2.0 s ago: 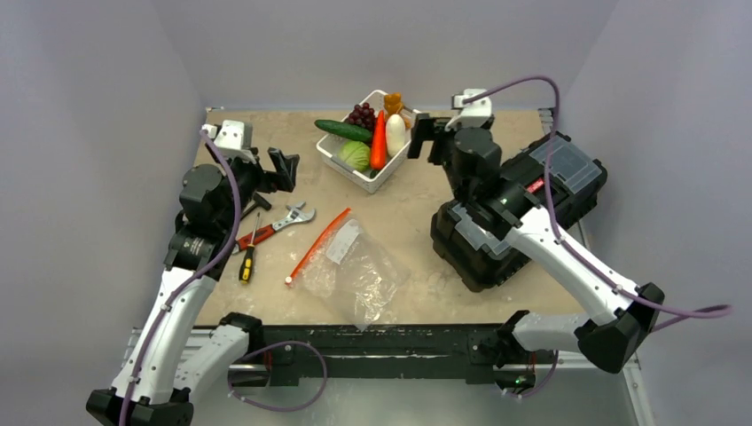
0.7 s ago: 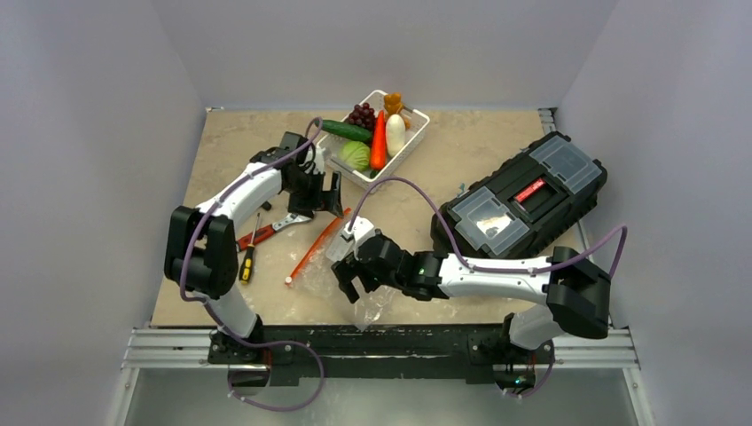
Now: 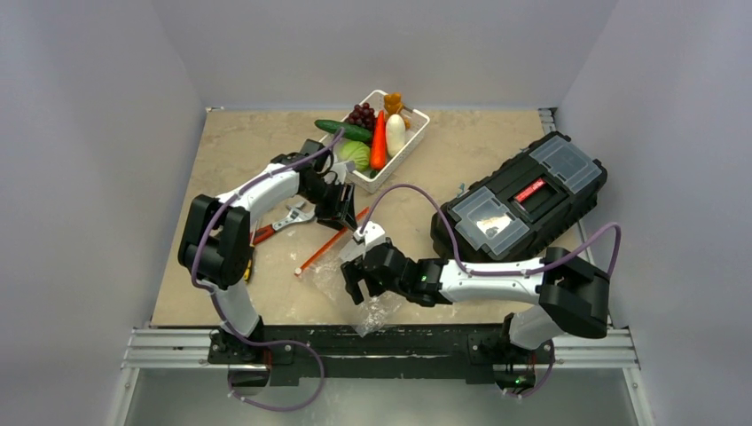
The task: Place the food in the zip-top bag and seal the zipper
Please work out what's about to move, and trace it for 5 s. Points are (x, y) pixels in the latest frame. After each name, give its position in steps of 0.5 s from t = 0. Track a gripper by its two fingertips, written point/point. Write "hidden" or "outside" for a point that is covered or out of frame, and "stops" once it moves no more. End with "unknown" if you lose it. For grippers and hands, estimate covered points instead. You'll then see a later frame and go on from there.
clear zip-top bag with orange zipper: (355, 272) (355, 232) (344, 194) (350, 187) (360, 187) (359, 189) (355, 192) (353, 197) (355, 195) (355, 195) (361, 195)
robot's left gripper: (345, 231)/(357, 230) (342, 204)/(343, 204) (325, 187)/(327, 188) (329, 185)/(330, 185) (341, 187)/(342, 187) (332, 190)/(352, 197) (320, 185)/(345, 201) (302, 183)/(329, 194) (320, 189)/(328, 192) (333, 196)/(334, 197) (319, 189)/(342, 200)
robot's right gripper: (347, 287)/(374, 270) (349, 259)/(383, 249) (324, 209)/(363, 207) (316, 214)/(350, 210) (331, 216)/(350, 214) (348, 216)/(350, 216) (345, 214)/(347, 213) (342, 219)/(344, 219) (343, 211)/(345, 211) (348, 195)/(360, 192) (375, 192)/(377, 191)

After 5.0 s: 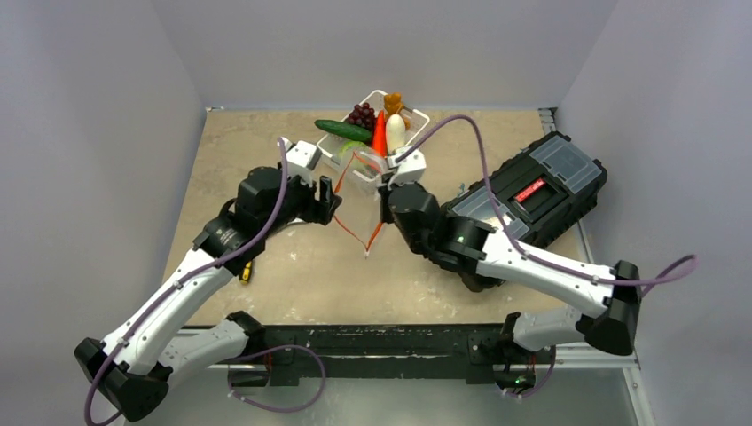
clear zip-top bag with orange zipper: (362, 195) (380, 168) (389, 173) (406, 166) (435, 153) (444, 163) (446, 152) (440, 146) (438, 147) stops
robot's left gripper: (317, 188)/(340, 198) (309, 187)/(331, 173) (349, 184)/(368, 181) (304, 194)/(329, 190) (318, 169)/(344, 160) (350, 138)/(375, 133) (364, 134)/(379, 133) (372, 131)/(388, 132) (371, 139)/(386, 140) (371, 146)/(386, 147) (369, 147)/(380, 147)
robot's right gripper: (381, 188)/(383, 187) (411, 164)/(413, 164) (399, 169)/(401, 168) (418, 147)/(419, 147) (447, 133)/(449, 133) (430, 147)/(431, 147) (433, 135)/(435, 135) (431, 127)/(432, 127) (429, 128)/(431, 128) (426, 125)/(427, 126) (423, 128)/(424, 128)

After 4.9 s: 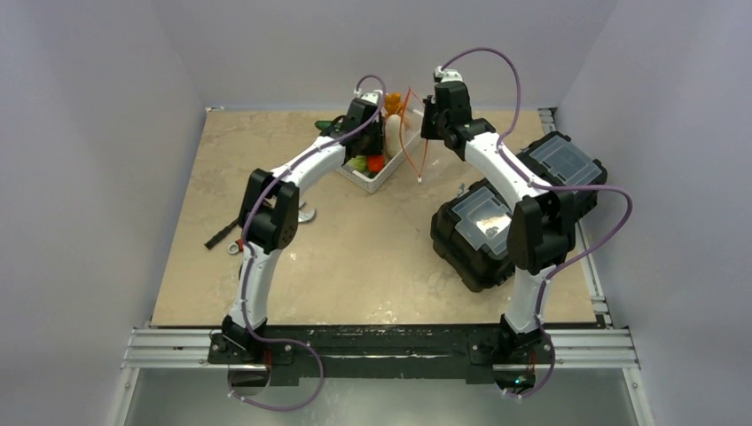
clear zip-top bag with orange zipper: (434, 145) (424, 146) (420, 146) (419, 145) (418, 148) (417, 151) (414, 152) (412, 152) (409, 152) (413, 151) (411, 137)
orange carrot with green leaves: (376, 146) (372, 105) (382, 93) (387, 115) (389, 136) (392, 138) (392, 145) (402, 161) (409, 171) (419, 165) (417, 160)
robot's left gripper: (371, 148)/(382, 148) (357, 89)/(368, 89) (373, 88)/(383, 89) (380, 114)/(390, 115) (382, 140)/(392, 141) (385, 140)/(395, 137) (386, 151)/(395, 147) (373, 155)/(401, 144) (345, 151)/(372, 144) (353, 144)/(379, 138) (393, 132)/(397, 132)
robot's right gripper: (424, 127)/(425, 127) (415, 130)/(416, 130) (407, 128)/(409, 128) (403, 129)/(404, 129) (400, 128)/(401, 128) (398, 127)/(399, 128) (396, 128)/(398, 128) (394, 127)/(396, 128) (399, 128)/(400, 129) (405, 130)/(406, 130) (415, 116)/(416, 116)

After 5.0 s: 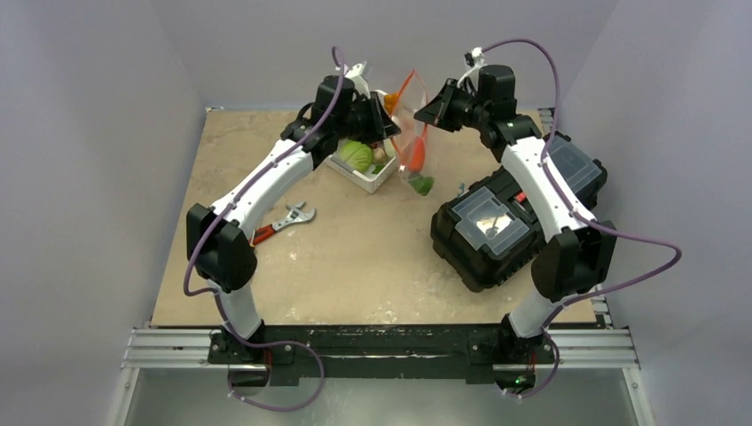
clear zip-top bag with orange zipper: (411, 135) (420, 154) (431, 157) (433, 155) (431, 156) (430, 157) (430, 157) (430, 157) (424, 158) (410, 162) (408, 161)
orange carrot with green leaves: (417, 160) (409, 182) (424, 182) (429, 180) (428, 183) (428, 185) (428, 186) (428, 186) (422, 181) (409, 189) (408, 188)
dark green cucumber: hidden hidden hidden (347, 131) (347, 131) (347, 131) (345, 131) (342, 133) (356, 128) (390, 145) (388, 135)
robot's left gripper: (396, 131)/(399, 131) (411, 135)/(419, 132) (362, 133)/(388, 129) (337, 134)/(348, 114) (338, 140)/(343, 121) (336, 141)/(340, 123) (336, 141)/(340, 123) (332, 137)/(336, 125) (343, 115)/(350, 107) (383, 138)/(393, 137) (380, 127)/(392, 126)
robot's right gripper: (416, 115)/(417, 116) (432, 137)/(433, 137) (437, 136)/(439, 136) (438, 133)/(439, 133) (434, 136)/(436, 136) (432, 137)/(434, 137) (431, 137)/(433, 138) (431, 137)/(433, 138) (422, 137)/(423, 137) (406, 141)/(408, 141) (403, 141)/(404, 141)

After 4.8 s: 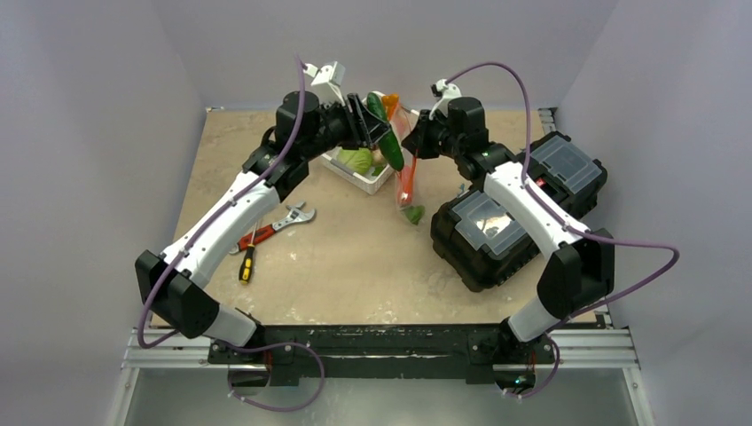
clear zip-top bag with orange zipper: (409, 162) (408, 160) (408, 159) (407, 159) (406, 160) (405, 160) (405, 164) (409, 167) (415, 162) (422, 155) (436, 153)
orange carrot with green leaves: (408, 189) (409, 184) (412, 182) (413, 180) (411, 180) (410, 180) (404, 187) (400, 190) (409, 178) (417, 166) (432, 166)
dark green cucumber: (385, 132) (393, 143) (396, 161) (402, 180) (405, 188) (405, 188) (410, 193) (418, 194) (422, 185) (428, 175) (442, 180)
robot's left gripper: (378, 126)/(389, 126) (386, 137)/(398, 137) (394, 161)/(407, 159) (386, 164)/(411, 160) (375, 151)/(390, 150) (372, 165)/(391, 163) (407, 163)/(408, 163) (394, 163)/(395, 163) (392, 169)/(401, 164) (357, 147)/(379, 144) (367, 127)/(387, 125)
robot's right gripper: (403, 143)/(404, 142) (403, 139)/(404, 139) (402, 140)/(403, 140) (401, 140)/(403, 140) (401, 141)/(402, 141) (401, 141)/(402, 141) (404, 143)/(405, 143) (419, 140)/(420, 140) (415, 144)/(416, 144) (433, 133)/(434, 134) (444, 129)/(446, 129)

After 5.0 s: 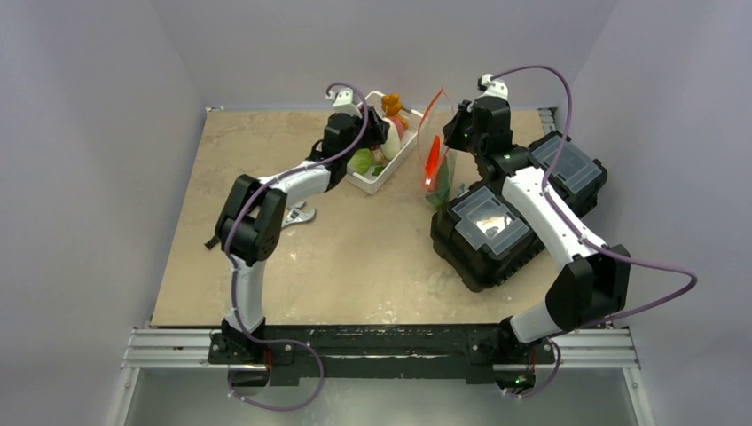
clear zip-top bag with orange zipper: (437, 153) (430, 158) (429, 158) (428, 159) (422, 166) (414, 172) (410, 174) (408, 173) stops
orange carrot with green leaves: (434, 166) (425, 178) (423, 178) (422, 177) (418, 180) (411, 187) (407, 192) stops
dark green cucumber: (443, 180) (439, 184) (436, 184) (434, 184) (431, 190) (423, 199) stops
white radish with green leaves: (390, 138) (391, 139) (389, 138) (383, 131) (370, 116) (387, 118) (397, 123) (399, 150) (402, 174) (403, 179) (407, 179)
robot's left gripper: (368, 127)/(388, 125) (381, 123)/(390, 120) (380, 127)/(395, 123) (381, 125)/(390, 123) (346, 71)/(357, 70) (375, 94)/(383, 96) (378, 98)/(385, 97) (380, 125)/(388, 123) (387, 149)/(395, 143) (385, 161)/(394, 153) (378, 160)/(396, 143)
robot's right gripper: (444, 129)/(446, 129) (437, 134)/(438, 134) (436, 134)/(437, 134) (435, 133)/(436, 134) (426, 139)/(428, 139) (414, 142)/(415, 142) (411, 142)/(412, 142) stops

